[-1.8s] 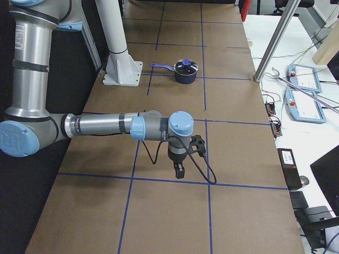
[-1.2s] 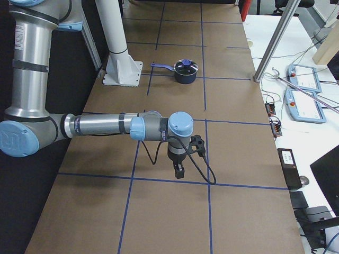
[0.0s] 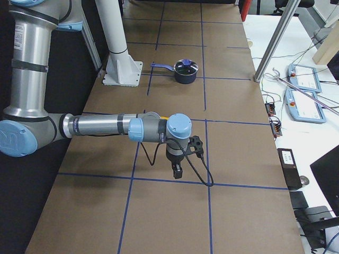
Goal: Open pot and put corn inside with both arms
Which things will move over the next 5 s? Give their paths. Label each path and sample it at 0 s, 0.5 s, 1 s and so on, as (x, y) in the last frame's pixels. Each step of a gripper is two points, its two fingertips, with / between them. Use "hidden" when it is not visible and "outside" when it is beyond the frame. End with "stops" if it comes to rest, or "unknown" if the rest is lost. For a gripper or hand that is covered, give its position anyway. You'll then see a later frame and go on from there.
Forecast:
robot's left gripper: outside outside/(182, 2) (186, 8)/(185, 10) (181, 27)/(180, 30) (181, 43)/(181, 49) (186, 51)/(186, 57) (188, 56)/(187, 63) (187, 58)/(187, 66) (187, 60)/(186, 68) stops

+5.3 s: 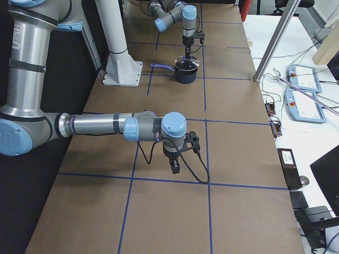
glass pot lid with blue knob: (187, 62) (187, 48) (187, 40) (185, 44) (184, 47) (183, 49) stops
yellow corn cob: (169, 121) hidden hidden hidden hidden hidden (169, 121) (169, 121) (169, 121) (170, 115) (172, 99)
robot's left gripper: (188, 58)/(187, 63) (189, 42)/(188, 47) (187, 36)/(186, 41) (185, 41)/(184, 45) (183, 47)/(182, 51) (184, 45)/(183, 51) (185, 33)/(185, 39) (183, 29)/(183, 35) (182, 28)/(183, 34) stops
robot's right gripper: (170, 152)/(174, 170) (170, 152)/(174, 170) (170, 150)/(174, 168) (170, 149)/(174, 166) (170, 147)/(175, 165) (173, 140)/(178, 156) (177, 119)/(177, 134) (171, 113)/(168, 125) (169, 113)/(166, 124) (169, 118)/(167, 127) (170, 113)/(169, 118)

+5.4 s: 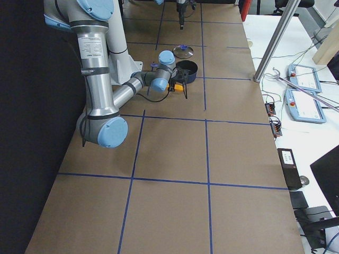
yellow corn cob: (174, 87) (181, 73) (185, 67) (184, 72) stops
robot's left gripper: (180, 25)/(181, 30) (180, 25)/(181, 30) (180, 25)/(181, 31) (180, 25)/(181, 31) (180, 20)/(179, 26) (185, 5)/(183, 10) outside outside outside outside outside
robot's right gripper: (175, 86)/(174, 91) (183, 64)/(182, 68) (187, 64)/(186, 68) (189, 62)/(185, 72) (193, 80)/(191, 91) (196, 117)/(198, 131) (186, 148)/(190, 165) (183, 157)/(186, 176) stops

